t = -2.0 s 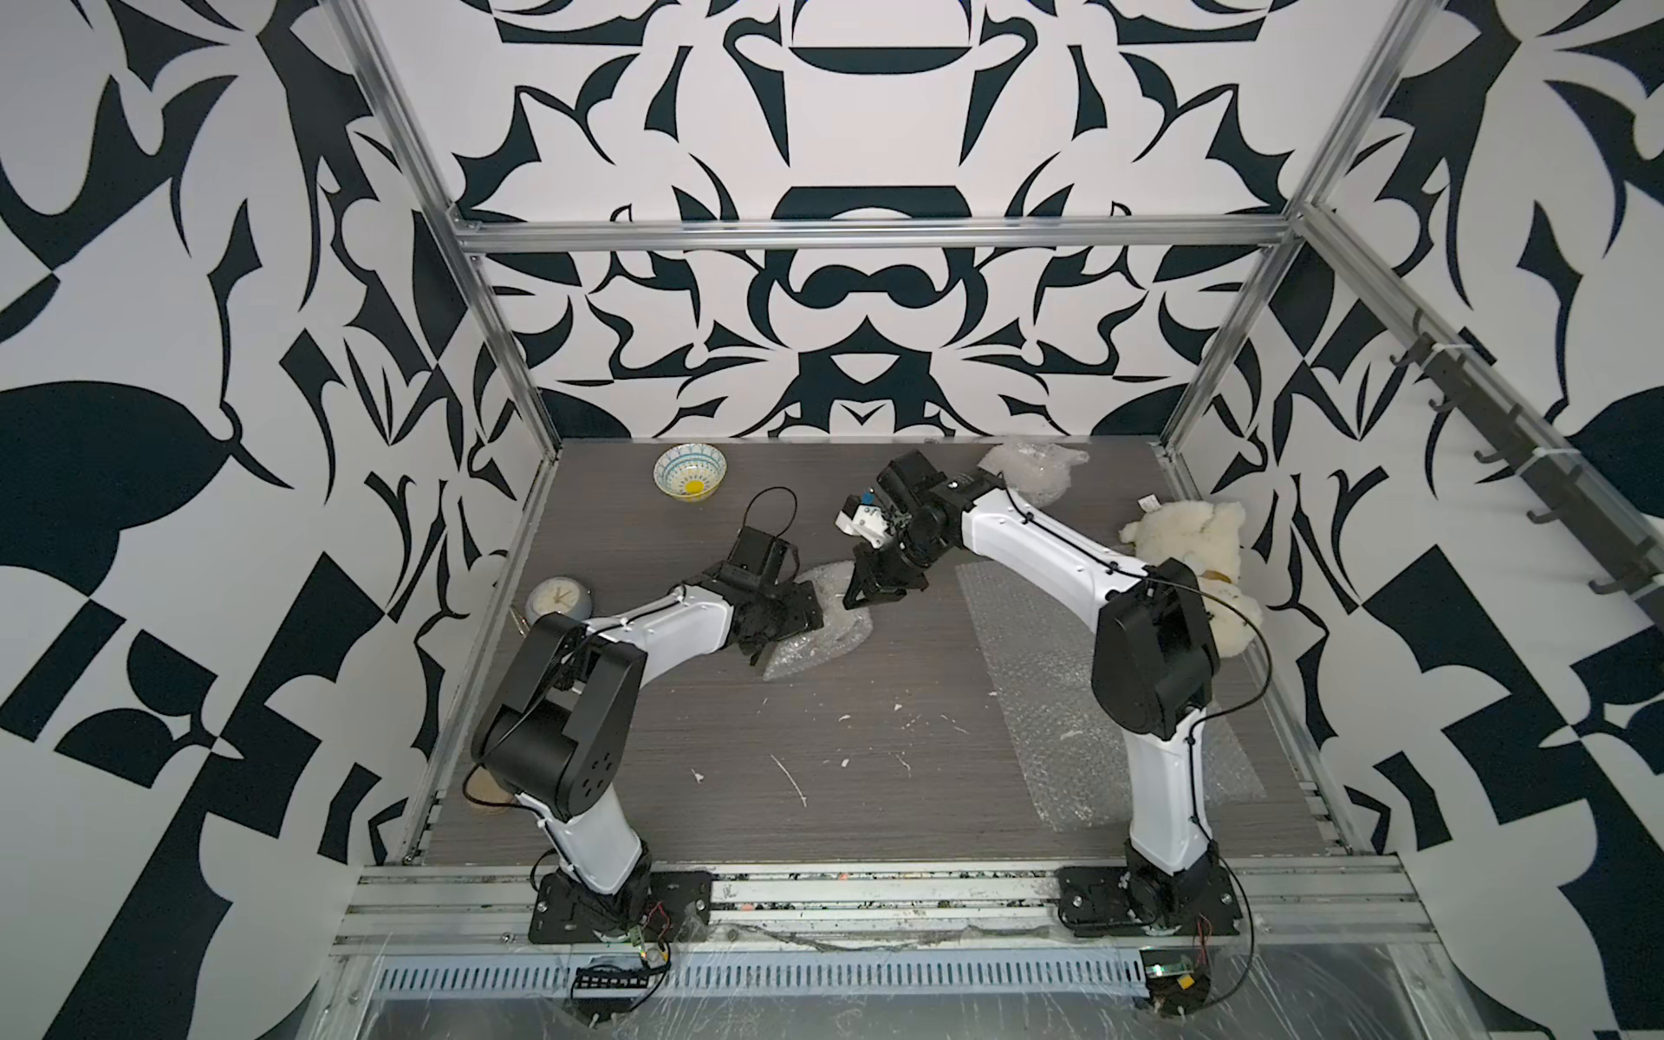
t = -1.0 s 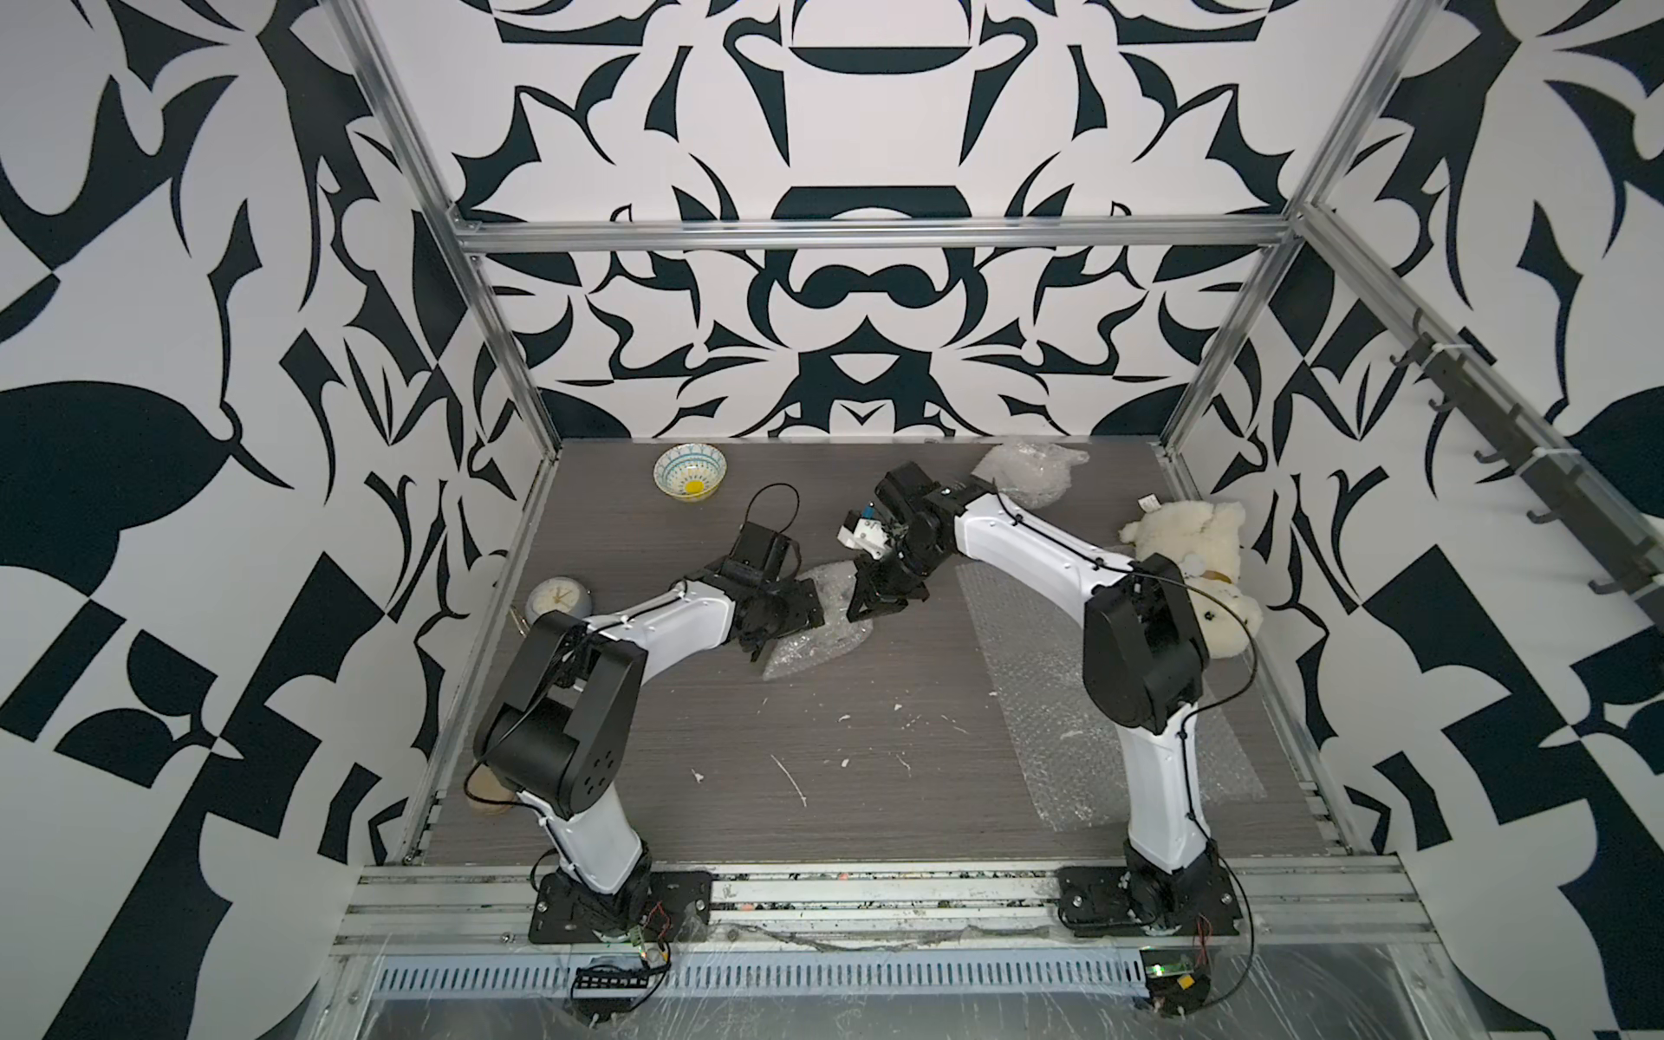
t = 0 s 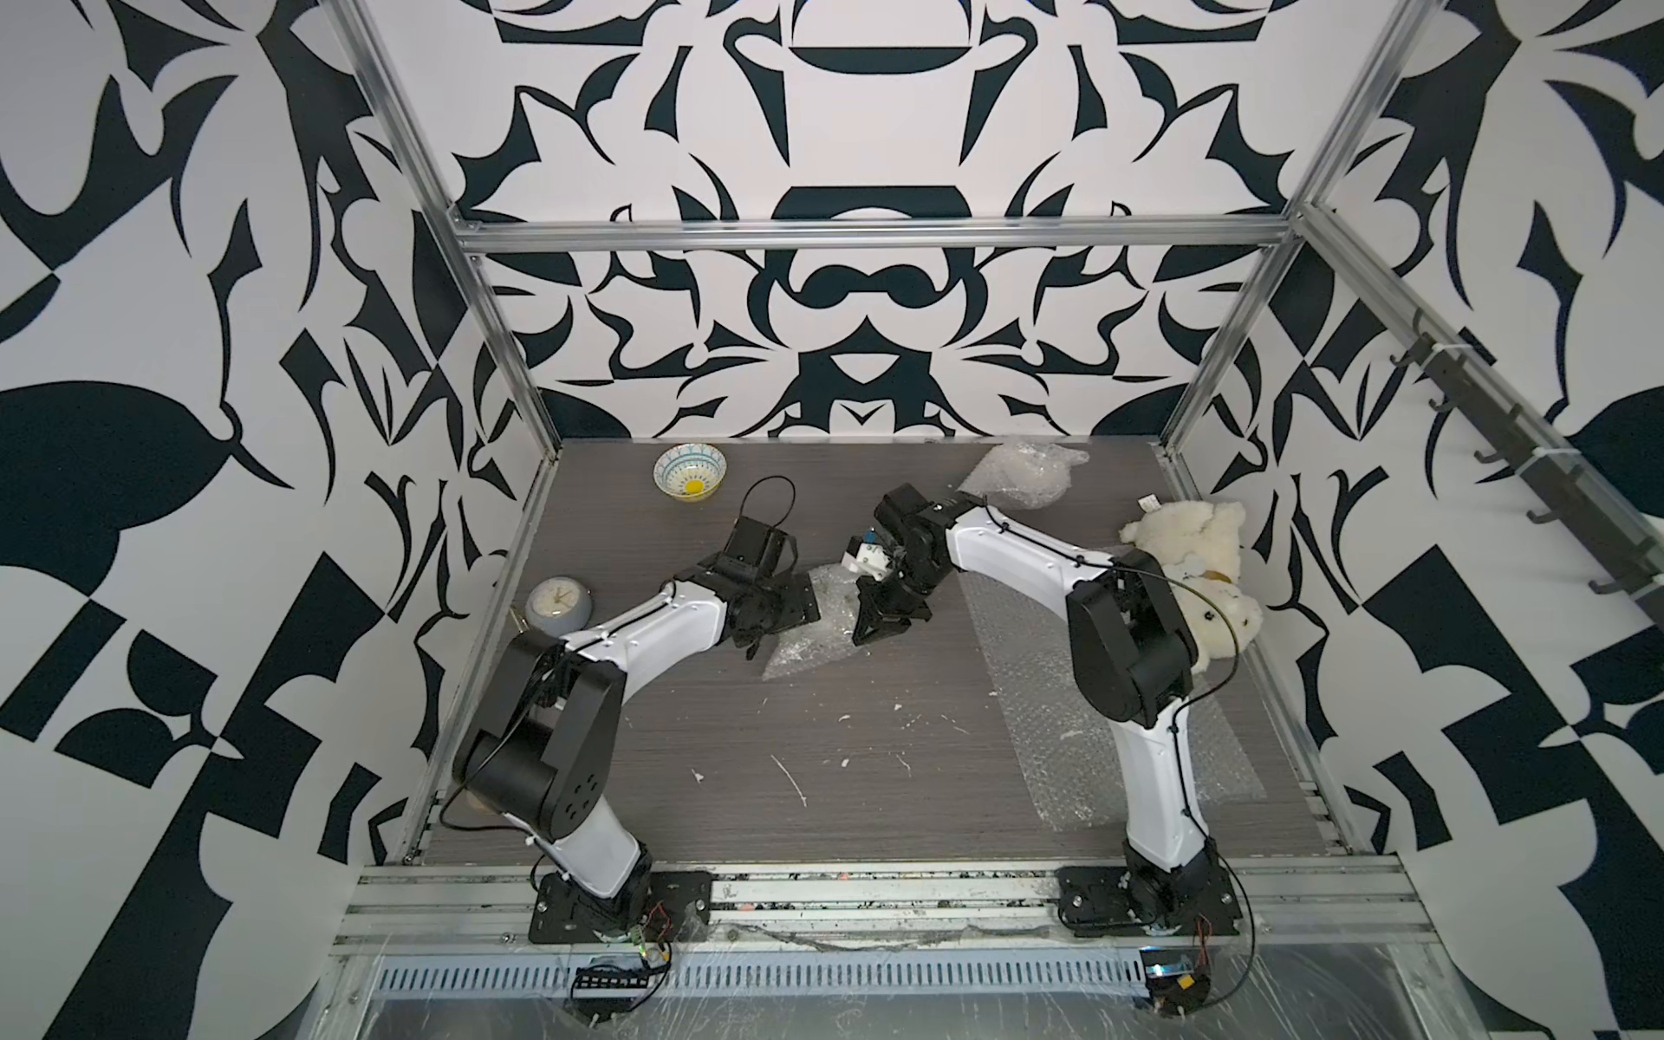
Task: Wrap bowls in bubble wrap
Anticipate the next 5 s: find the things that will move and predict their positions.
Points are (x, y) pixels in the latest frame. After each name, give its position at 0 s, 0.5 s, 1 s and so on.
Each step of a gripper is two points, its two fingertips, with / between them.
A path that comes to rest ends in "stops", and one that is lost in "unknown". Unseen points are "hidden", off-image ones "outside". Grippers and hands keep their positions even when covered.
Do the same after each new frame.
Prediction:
robot's left gripper: (766, 622)/(815, 605) (783, 587)/(804, 578) (831, 598)/(832, 598) stops

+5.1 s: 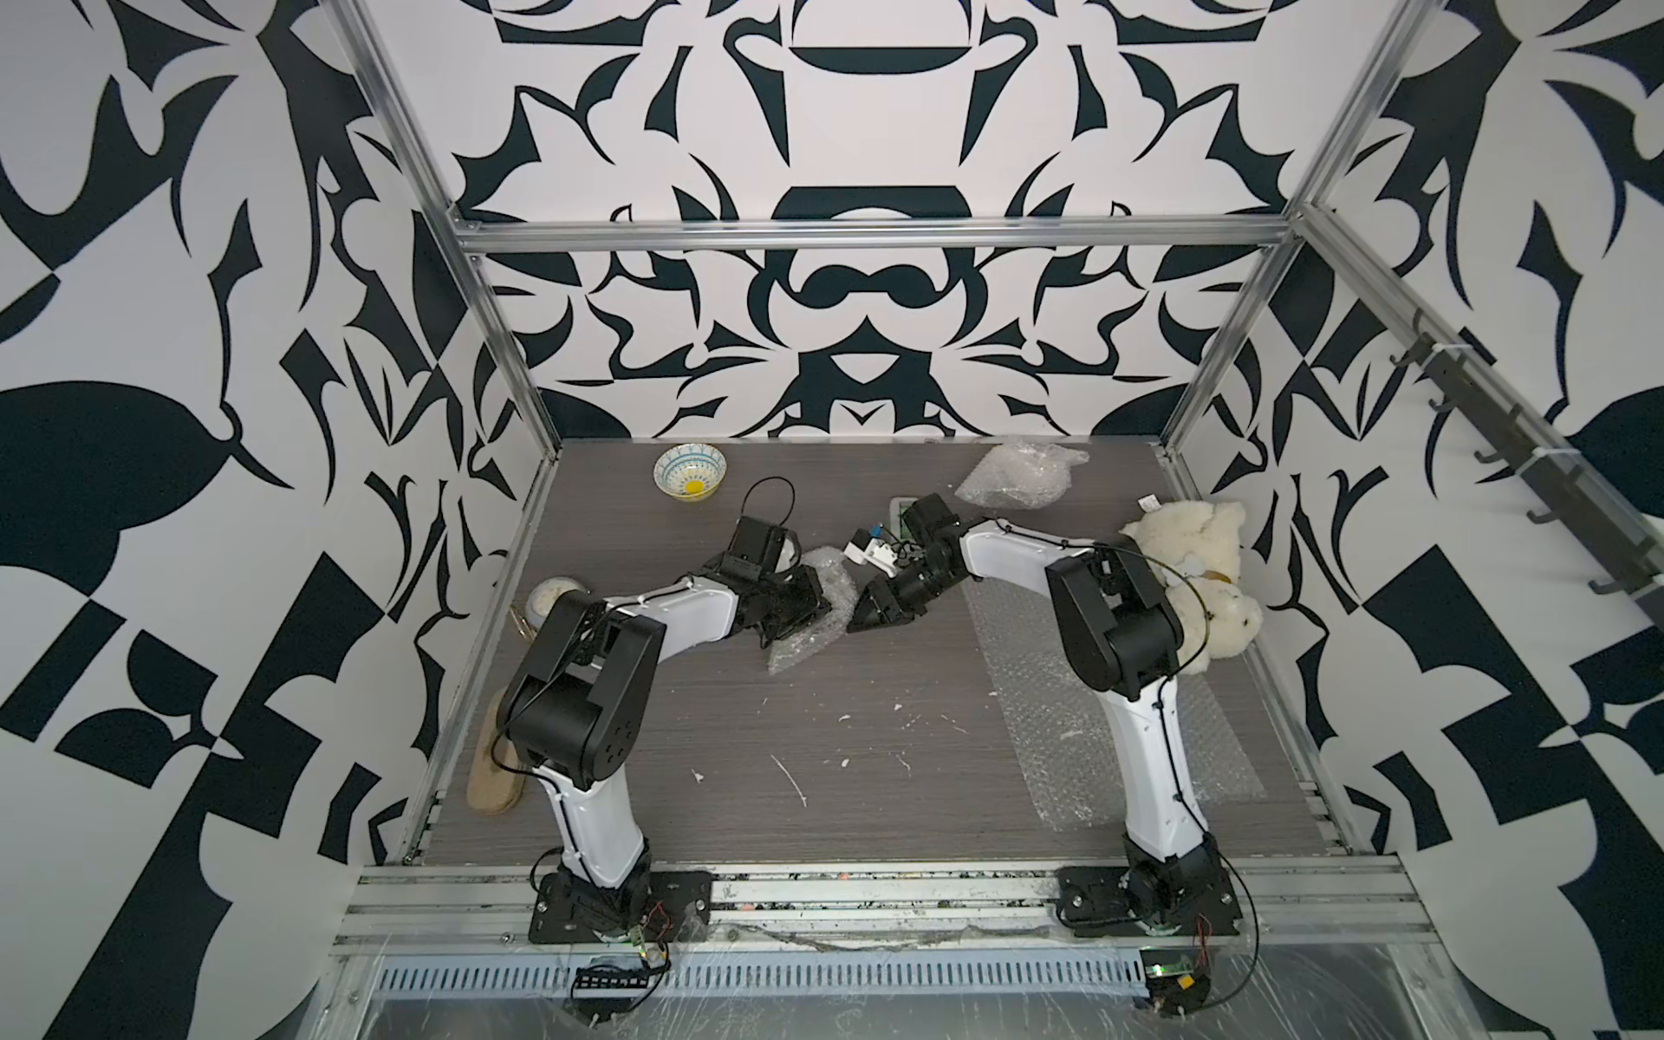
bubble-wrapped bowl bundle: (816, 606) (816, 604) (815, 603) (814, 603) (811, 603) (815, 590) (830, 508) (834, 481) stops
robot's left gripper: (830, 610)/(832, 609) (831, 608)/(832, 608) (821, 593)/(834, 585) (792, 587)/(813, 574) (782, 591)/(803, 578) (772, 595)/(794, 581) (724, 600)/(744, 584) (710, 623)/(732, 606) (692, 621)/(717, 598) (643, 577)/(661, 547) (633, 502)/(650, 472)
robot's right gripper: (845, 629)/(852, 629) (854, 626)/(863, 624) (868, 599)/(884, 607) (842, 597)/(864, 608) (827, 595)/(851, 605) (837, 609)/(841, 610) (853, 517)/(857, 519) (846, 489)/(860, 498) (849, 490)/(873, 503) (895, 488)/(921, 498) (938, 561)/(966, 569)

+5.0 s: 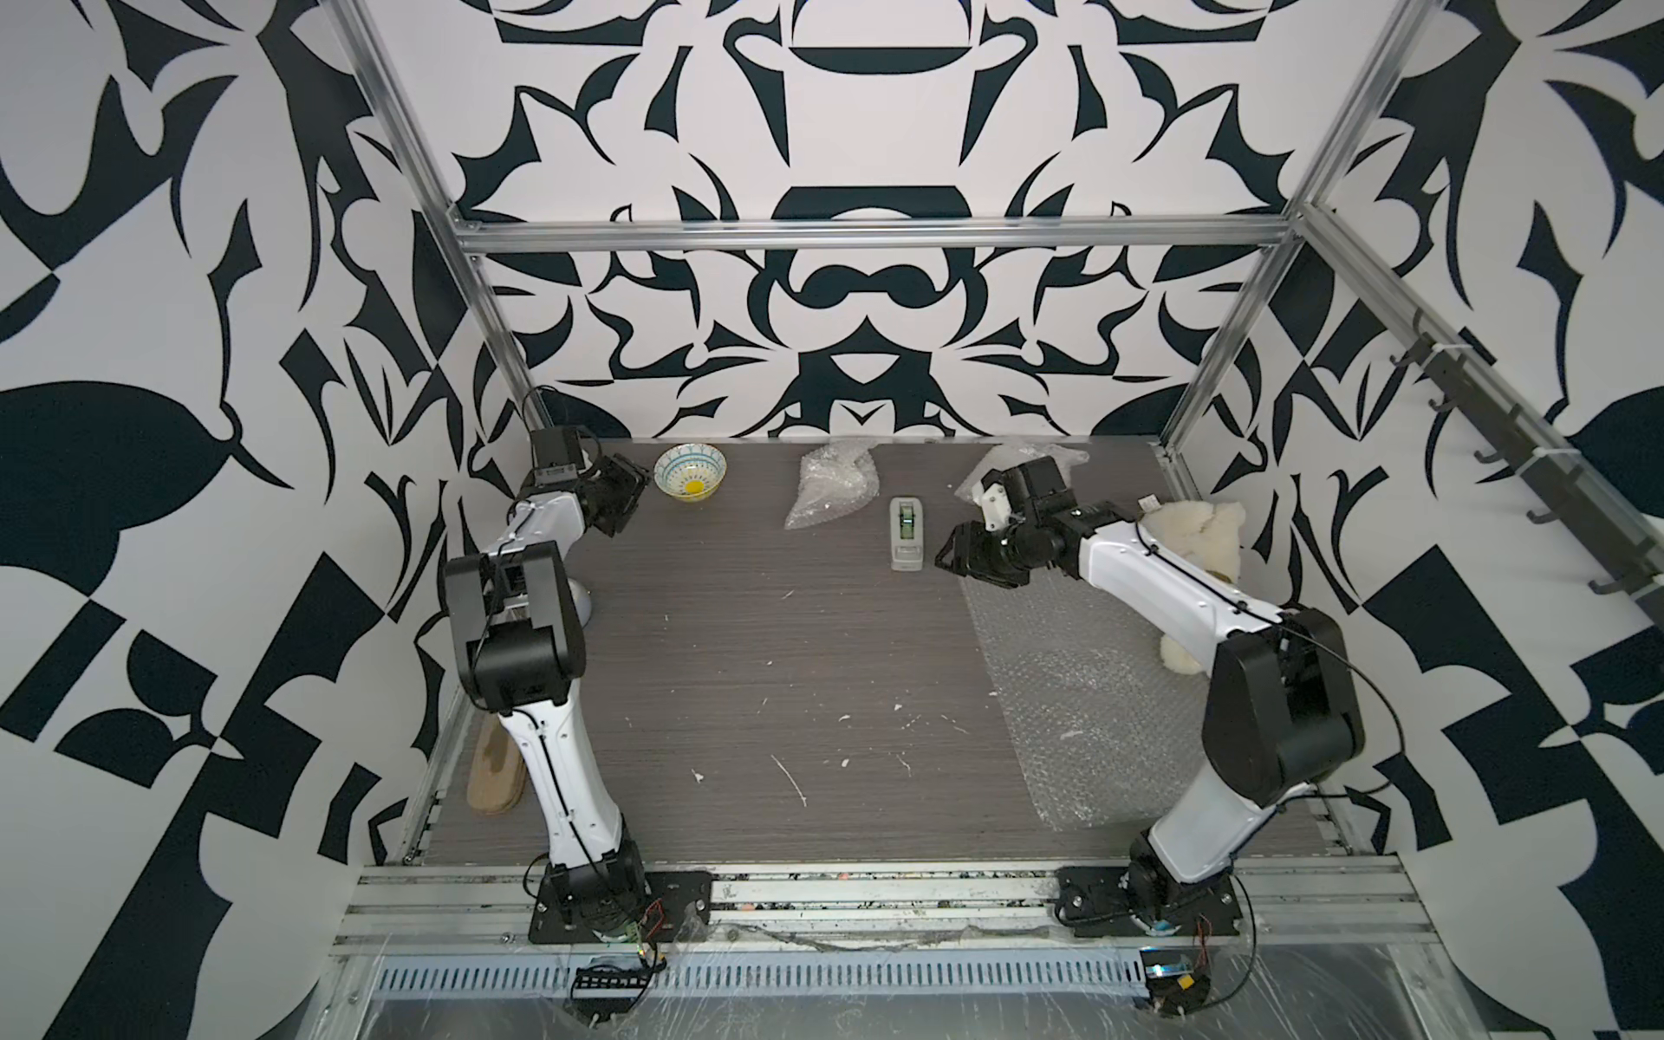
patterned bowl with yellow centre: (689, 471) (696, 468) (699, 468) (697, 478) (712, 502) (705, 491) (714, 506) (755, 545) (836, 604) (857, 629) (858, 638)
bubble wrap sheet: (1097, 689) (1097, 689) (1097, 689) (1072, 685) (988, 699) (879, 689) stops
robot's left gripper: (633, 502)/(650, 472) (659, 490)/(672, 468) (675, 487)/(676, 485) (672, 504)/(673, 502) (680, 524)/(681, 522) (669, 515)/(671, 513) (668, 528)/(669, 526) (727, 570)/(729, 568) (808, 624)/(811, 622) (819, 642)/(822, 640) (818, 649)/(820, 648)
robot's right gripper: (938, 561)/(966, 569) (993, 580)/(1022, 589) (1003, 662)/(1036, 664) (992, 683)/(993, 683) (902, 690)/(902, 690) (798, 684)/(798, 684) (773, 681)/(790, 684) (886, 649)/(904, 652) (890, 700)/(908, 703) (915, 664)/(933, 670) (952, 605)/(972, 613)

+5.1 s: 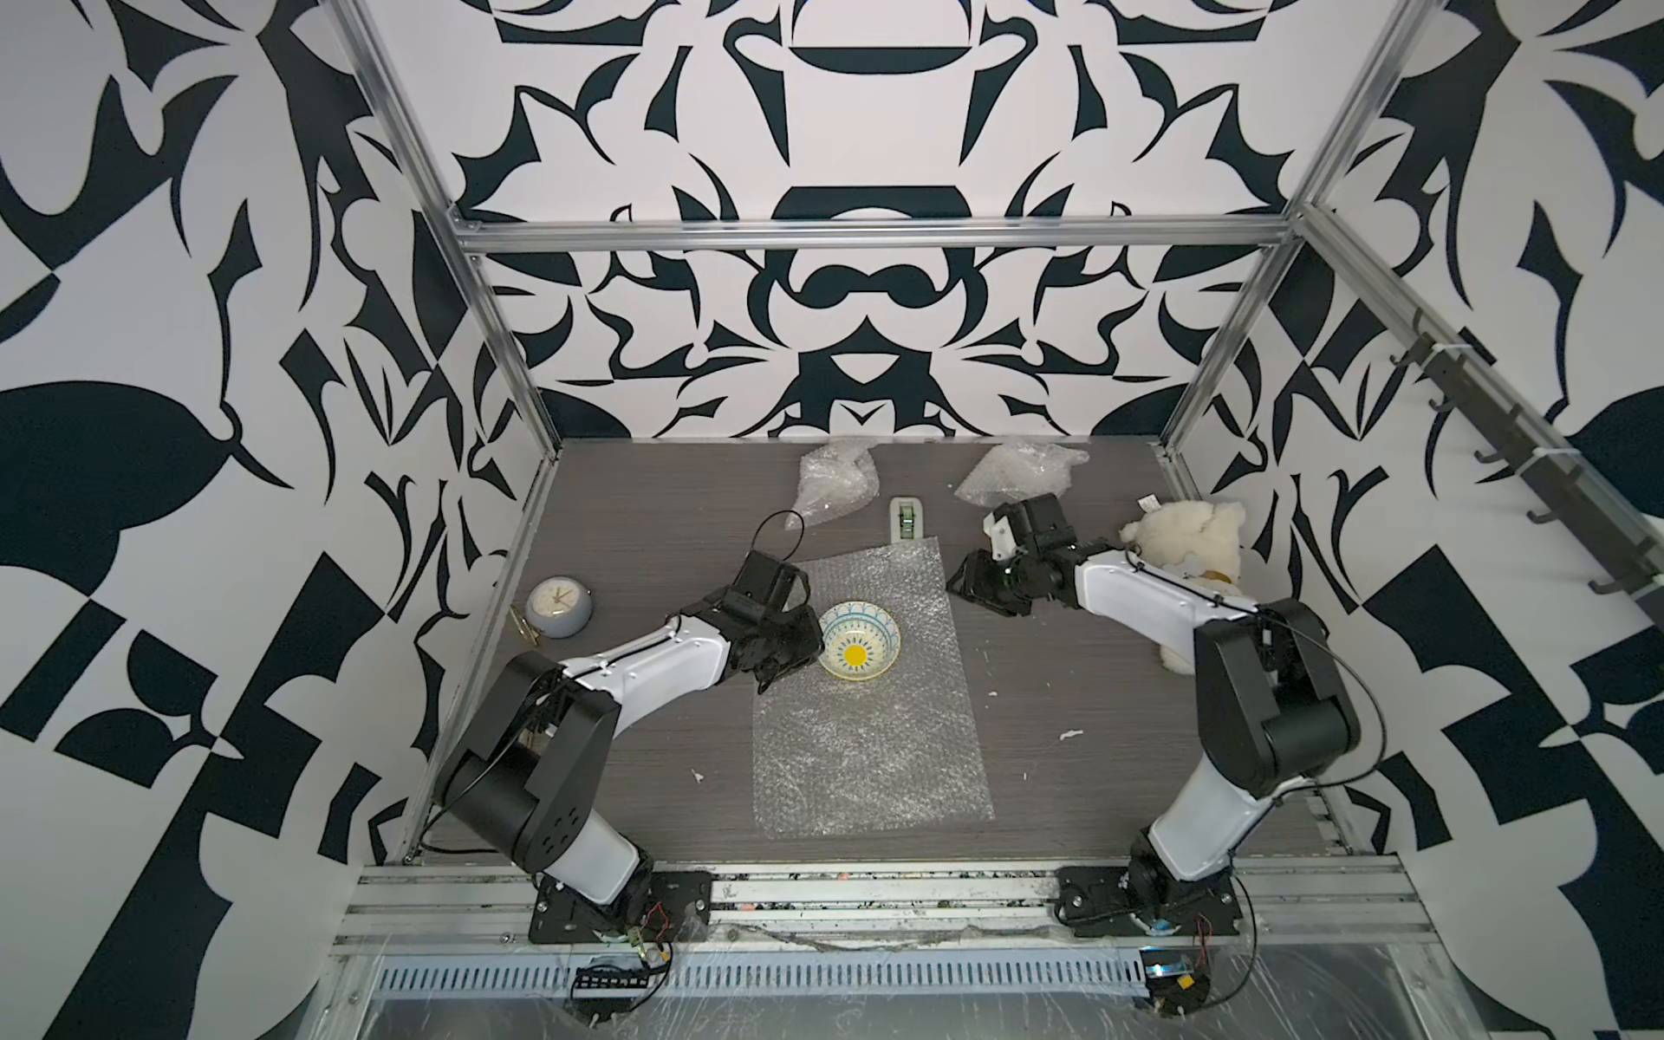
robot's left gripper: (818, 649)/(820, 648) (818, 650)/(820, 649) (817, 651)/(822, 648) (809, 653)/(826, 645) (793, 646)/(832, 627) (800, 656)/(838, 638) (802, 655)/(837, 639) (801, 655)/(837, 639) (798, 648)/(835, 632) (733, 613)/(764, 585) (741, 564)/(769, 540)
robot's right gripper: (946, 588)/(967, 596) (922, 555)/(936, 560) (922, 557)/(922, 557) (858, 598)/(858, 598) (852, 658)/(852, 658) (846, 660)/(851, 660) (849, 629)/(864, 629) (877, 615)/(897, 609) (877, 630)/(892, 622) stops

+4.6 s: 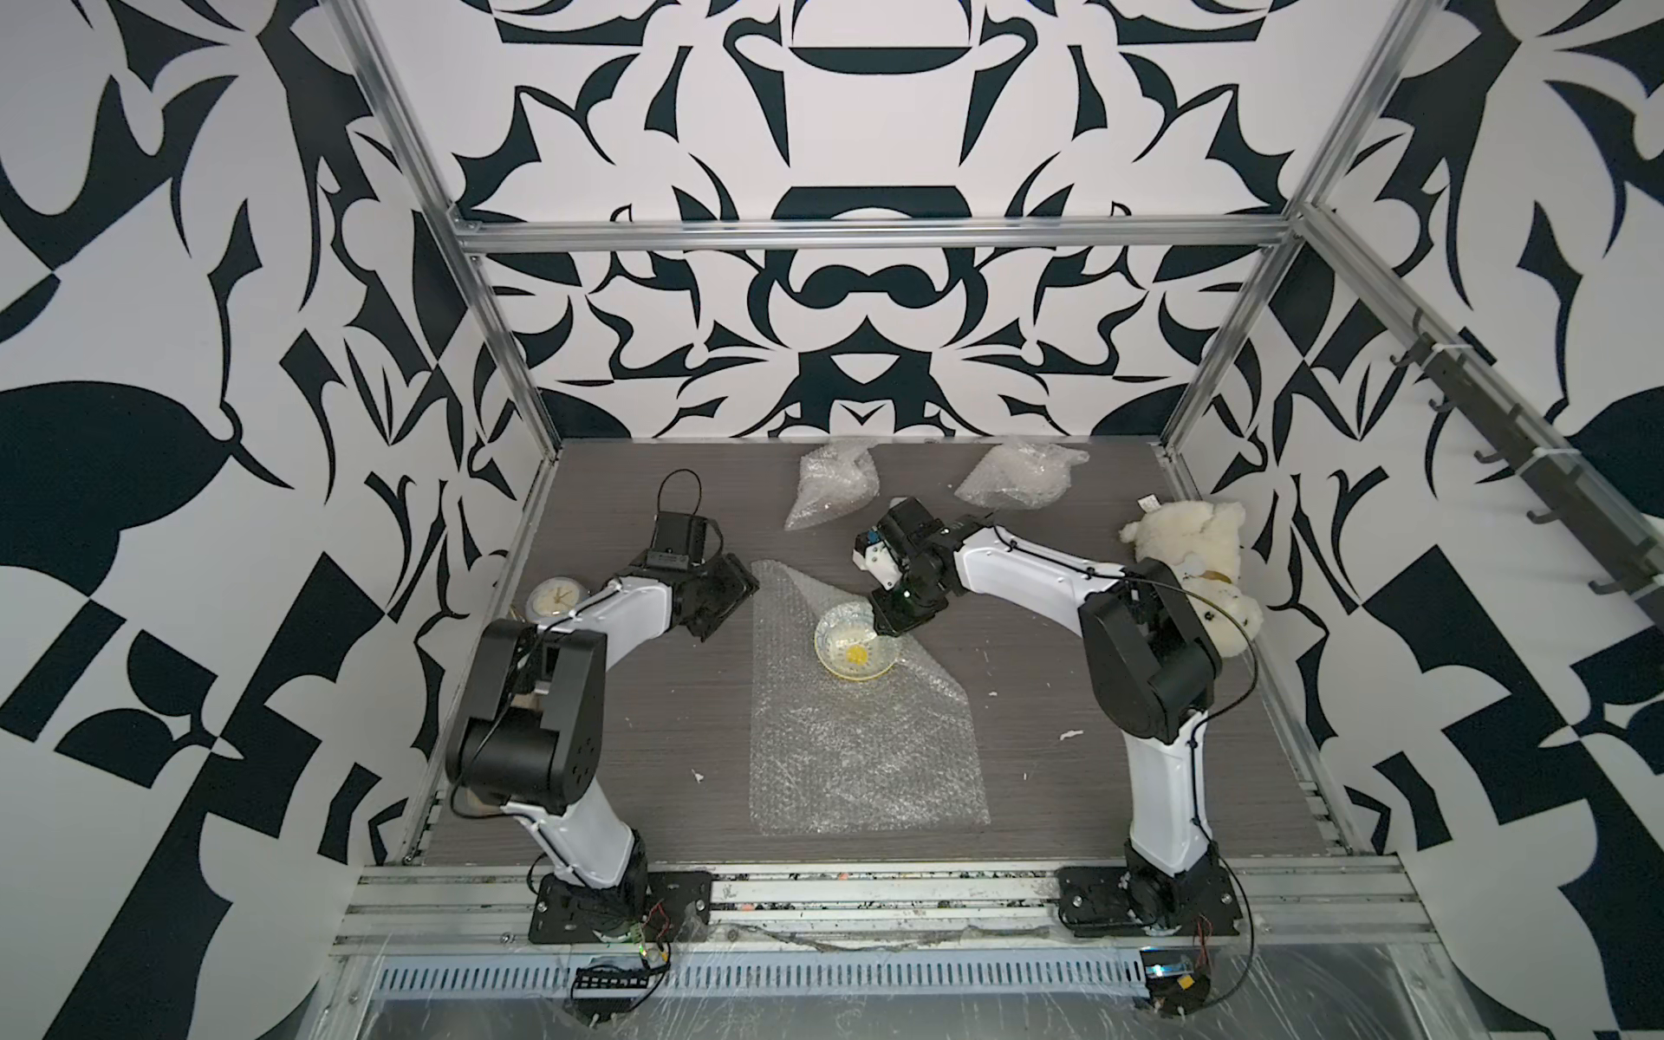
bubble wrap sheet: (861, 712) (861, 713) (863, 714) (863, 711) (861, 706) (861, 719) (851, 724) (842, 731) (840, 731) (833, 730) (819, 725)
robot's left gripper: (729, 610)/(758, 582) (745, 564)/(773, 543) (759, 575)/(777, 566) (769, 572)/(770, 572) (797, 561)/(798, 561) (864, 616)/(865, 615) (867, 648)/(869, 647) (869, 654)/(870, 653) (868, 654)/(870, 654) (865, 654)/(870, 651) (817, 641)/(843, 628)

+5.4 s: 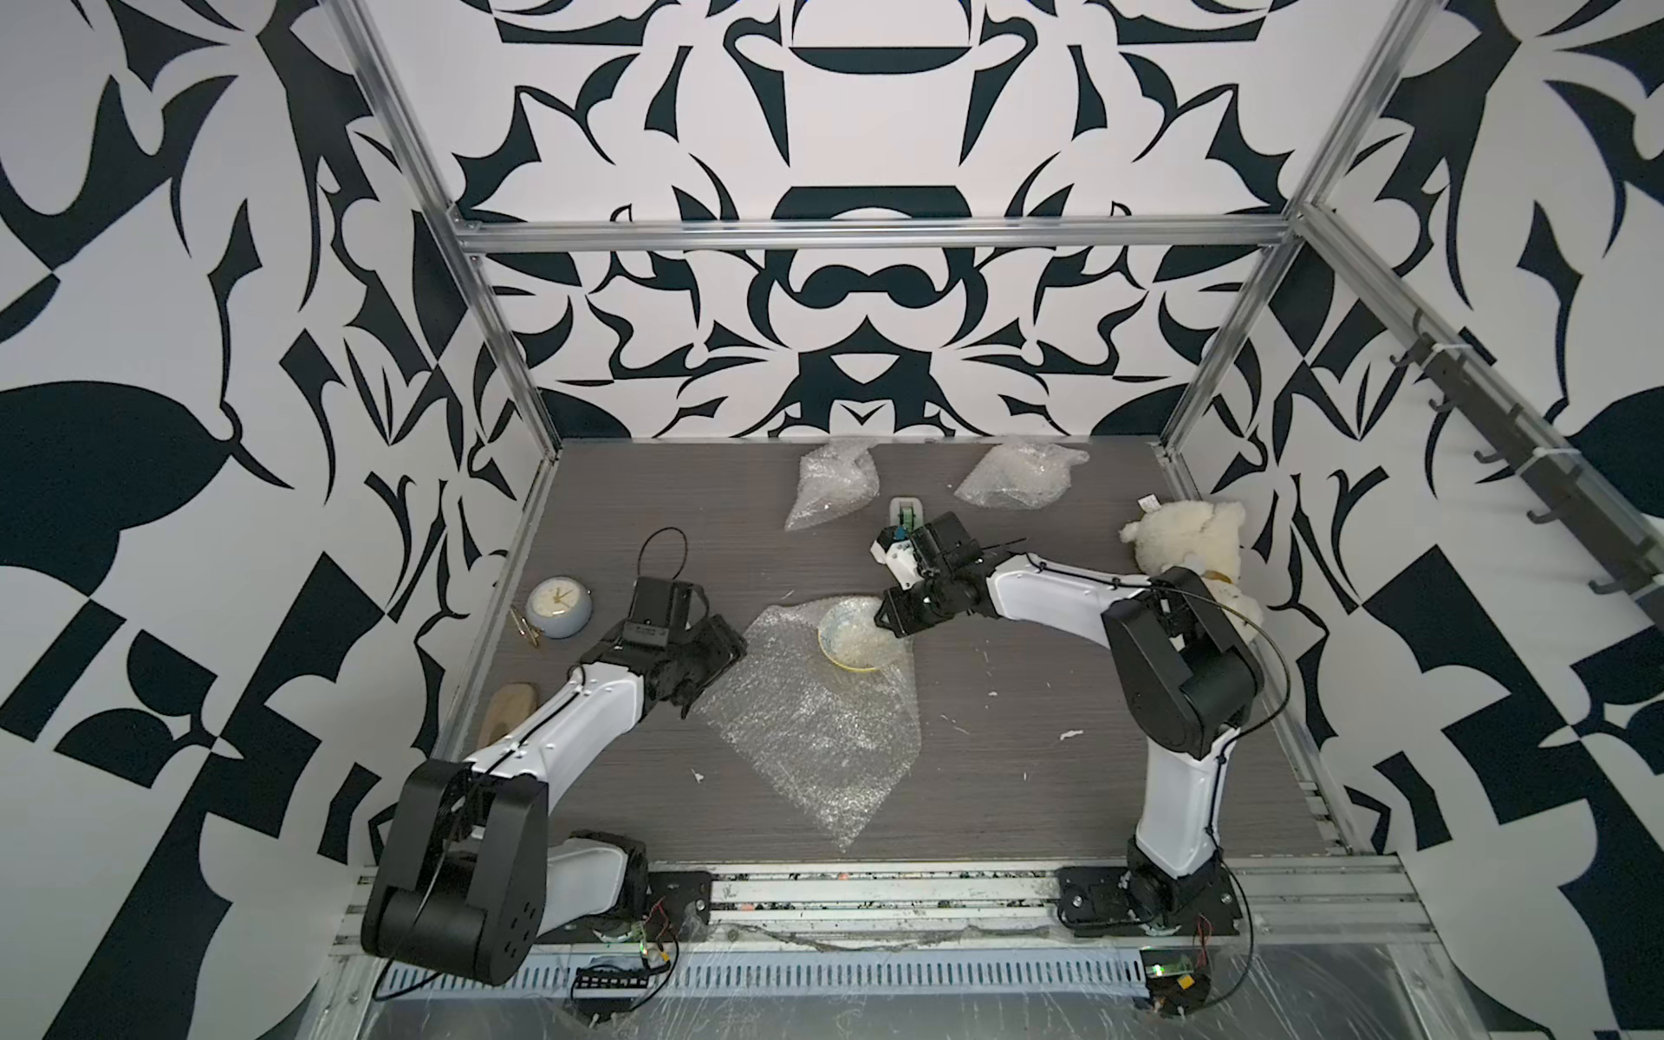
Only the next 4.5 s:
bubble wrap sheet: (822, 705) (824, 702) (836, 699) (871, 686) (871, 689) (876, 692) (874, 692) (876, 690) stops
robot's left gripper: (711, 672)/(744, 643) (683, 704)/(713, 676) (724, 673)/(726, 671) (824, 590)/(826, 589) (881, 603)/(883, 601) (884, 611)/(886, 610) (885, 611)/(888, 609) (883, 615)/(892, 610) (840, 612)/(871, 596) (813, 654)/(848, 637)
robot's right gripper: (878, 621)/(882, 620) (881, 617)/(884, 616) (881, 617)/(884, 616) (880, 616)/(883, 615) (877, 620)/(880, 619) (883, 624)/(897, 620) (899, 606)/(913, 602) (889, 642)/(891, 642) stops

